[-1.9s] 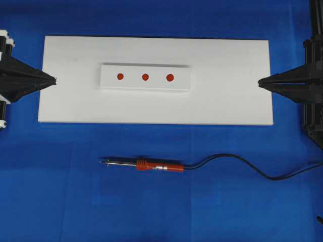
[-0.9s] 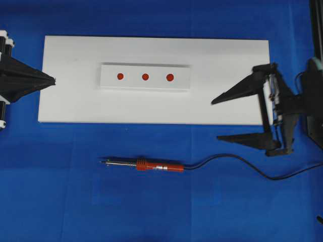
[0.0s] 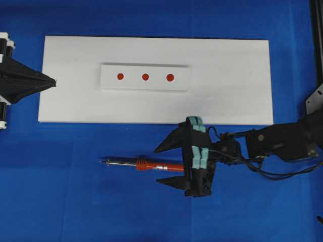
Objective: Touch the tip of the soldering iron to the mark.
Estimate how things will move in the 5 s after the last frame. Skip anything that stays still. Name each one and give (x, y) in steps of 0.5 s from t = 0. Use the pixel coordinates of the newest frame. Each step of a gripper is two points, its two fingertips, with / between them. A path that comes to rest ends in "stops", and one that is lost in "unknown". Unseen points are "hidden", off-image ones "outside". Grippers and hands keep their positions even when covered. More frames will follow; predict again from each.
red-handled soldering iron: (144, 165) (144, 165) (144, 164) (144, 163) (149, 167) (151, 166) (154, 144) (158, 109) (161, 74) (172, 64) (175, 65)
robot's right gripper: (159, 184)/(159, 151) (151, 182)/(155, 153) (150, 176)/(152, 161) (152, 171)/(153, 167) (157, 171)/(157, 166) (162, 170)/(161, 165) (161, 156)/(160, 151) (162, 94)/(163, 89) (167, 64)/(167, 60) (178, 69)/(179, 64) (182, 69)/(183, 65)

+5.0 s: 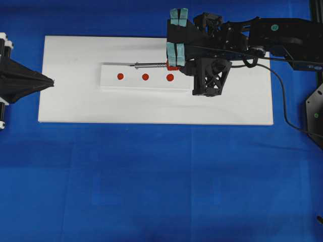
red-handled soldering iron: (175, 65) (175, 65) (173, 67) (165, 71) (163, 74) (163, 75) (163, 75) (163, 73) (166, 63) (178, 63) (190, 62)
robot's right gripper: (182, 69)/(183, 65) (182, 69)/(183, 65) (181, 71)/(182, 67) (171, 75)/(171, 71) (168, 79)/(169, 74) (168, 78)/(169, 74) (168, 79)/(169, 74) (169, 78)/(169, 74) (171, 65)/(171, 61) (172, 60)/(172, 55) (193, 64)/(194, 59)

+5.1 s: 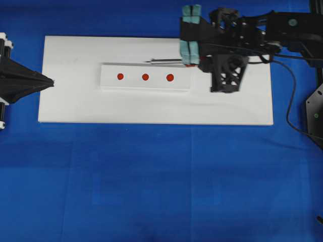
red-handled soldering iron: (193, 62) (197, 62) (200, 62) (201, 63) (199, 65) (193, 72) (189, 74) stops
robot's right gripper: (200, 65)/(201, 61) (209, 67)/(209, 62) (209, 67)/(209, 62) (208, 67)/(209, 62) (207, 70)/(207, 65) (199, 76)/(199, 72) (195, 78)/(196, 74) stops

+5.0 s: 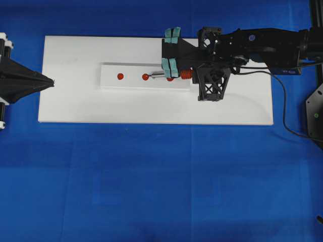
red-handled soldering iron: (189, 74) (191, 59) (194, 56) (220, 62) (228, 63) (223, 66) (219, 69) (215, 72) (216, 75) stops
robot's right gripper: (196, 78)/(196, 74) (197, 62)/(197, 57) (200, 60)/(201, 55) (227, 66)/(228, 62) (236, 68)/(236, 63) (236, 68)/(236, 63) (232, 71)/(233, 67) (221, 77)/(222, 72) (223, 80)/(223, 75) stops

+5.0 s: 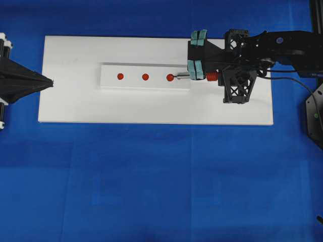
red-handled soldering iron: (215, 76) (215, 76) (217, 70) (220, 64) (223, 58) (224, 98) (225, 132) (206, 150) (172, 156) (147, 160) (141, 173)
robot's right gripper: (222, 81)/(222, 76) (222, 81)/(222, 77) (221, 76)/(222, 72) (229, 63)/(230, 59) (230, 63)/(230, 58) (230, 94)/(231, 89) (232, 141)/(232, 136) (220, 153)/(221, 147) (171, 159)/(172, 154) (153, 162)/(154, 157) (148, 178)/(149, 173)

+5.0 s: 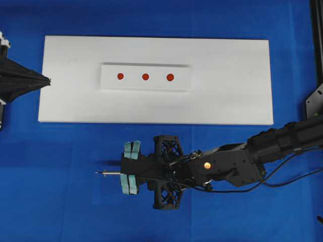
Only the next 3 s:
robot's right gripper: (148, 178)/(149, 173) (148, 179)/(149, 174) (147, 195)/(151, 162) (151, 187)/(156, 153) (156, 175)/(162, 139) (148, 104)/(158, 71) (168, 91)/(178, 57)

